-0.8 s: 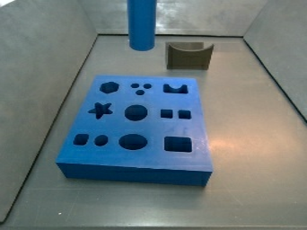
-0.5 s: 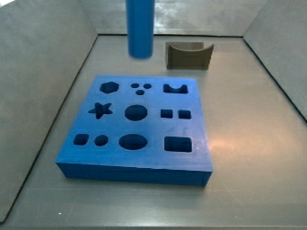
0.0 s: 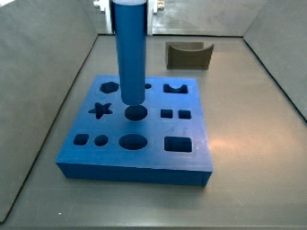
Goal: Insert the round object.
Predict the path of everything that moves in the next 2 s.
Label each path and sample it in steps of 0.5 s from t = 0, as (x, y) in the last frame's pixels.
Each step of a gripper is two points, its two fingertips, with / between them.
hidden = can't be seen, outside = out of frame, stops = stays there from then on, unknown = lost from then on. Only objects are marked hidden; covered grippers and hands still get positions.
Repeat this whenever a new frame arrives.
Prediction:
blue cylindrical peg: (131, 51) (134, 63) (136, 72) (135, 75) (135, 84)
robot gripper: (111, 33)/(149, 35) (115, 46)/(151, 48) (118, 55)/(153, 57) (117, 59)/(151, 61) (118, 68)/(151, 69)

